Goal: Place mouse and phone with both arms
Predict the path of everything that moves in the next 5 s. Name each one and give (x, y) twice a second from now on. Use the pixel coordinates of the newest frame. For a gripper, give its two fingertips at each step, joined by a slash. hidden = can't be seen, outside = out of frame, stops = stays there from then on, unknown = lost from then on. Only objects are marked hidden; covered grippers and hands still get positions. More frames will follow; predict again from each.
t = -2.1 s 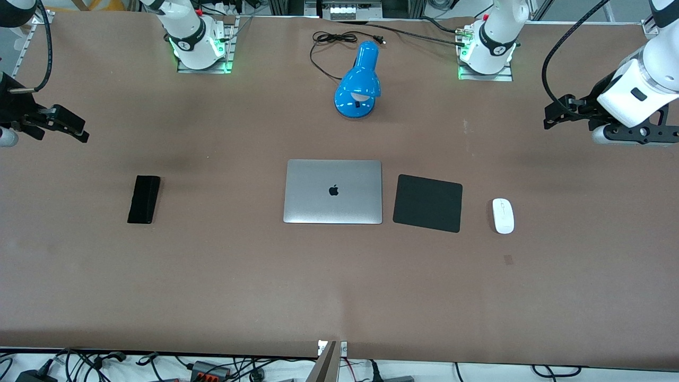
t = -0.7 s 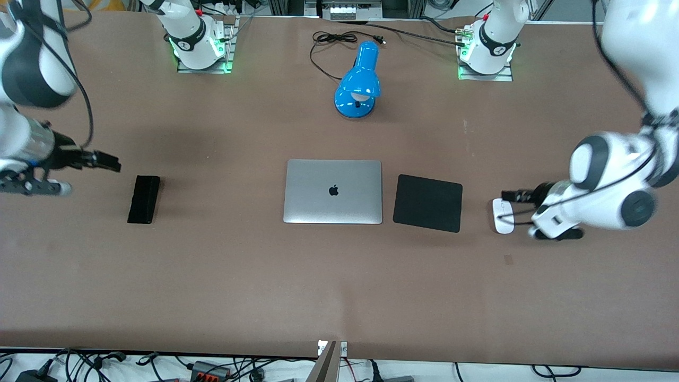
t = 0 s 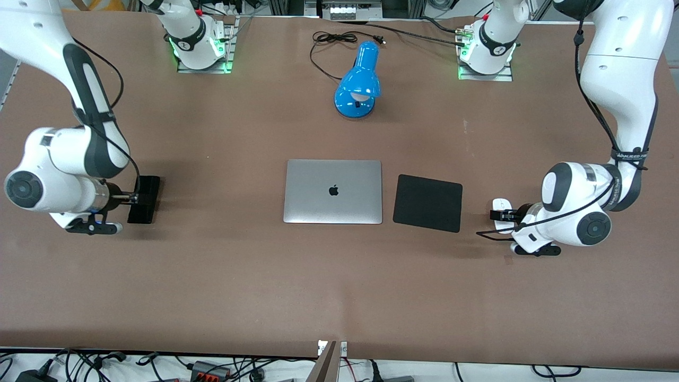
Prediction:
black smartphone: (144, 199) (144, 199) (144, 199) (144, 199) (147, 200) (161, 200) (175, 201) (200, 200) (246, 195) (260, 190) (261, 190)
white computer mouse: (503, 215) (503, 215) (477, 208) (451, 200) (430, 194) stops
robot's left gripper: (493, 213)/(520, 214) (487, 215)/(514, 216) (491, 215)/(508, 216) (440, 197)/(458, 199) (419, 194)/(436, 195) (418, 196)/(438, 198) (443, 195)/(473, 196) (507, 170)/(540, 170) (505, 150)/(540, 150) (539, 144)/(577, 143) (543, 138)/(582, 141)
robot's right gripper: (119, 198)/(148, 200) (124, 200)/(151, 202) (130, 198)/(157, 201) (130, 195)/(156, 198) (132, 195)/(158, 198) (135, 194)/(156, 196) (144, 195)/(166, 196) (196, 194)/(219, 196) (236, 191)/(259, 192) (249, 186)/(271, 187) (247, 186)/(272, 187)

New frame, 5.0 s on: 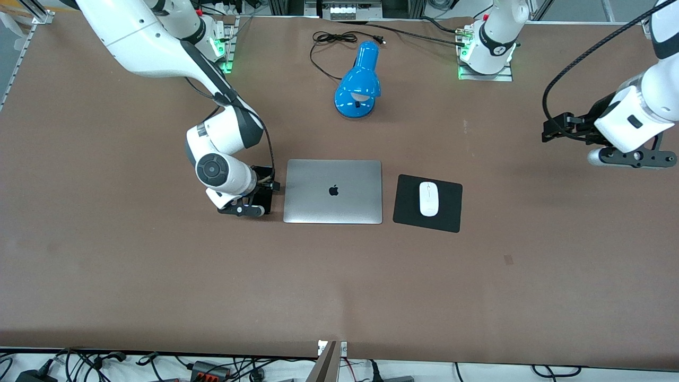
robot's left gripper: (544, 138)/(584, 141) (544, 134)/(584, 134) (536, 123)/(579, 126) (539, 123)/(581, 126) stops
robot's right gripper: (246, 186)/(272, 188) (198, 192)/(230, 195) (124, 198)/(160, 201) (48, 185)/(88, 189) (13, 177)/(61, 179) (9, 178)/(56, 180) (29, 164)/(72, 166) (43, 159)/(84, 159) (46, 157)/(86, 158) (43, 154)/(83, 156) (41, 151)/(82, 152)

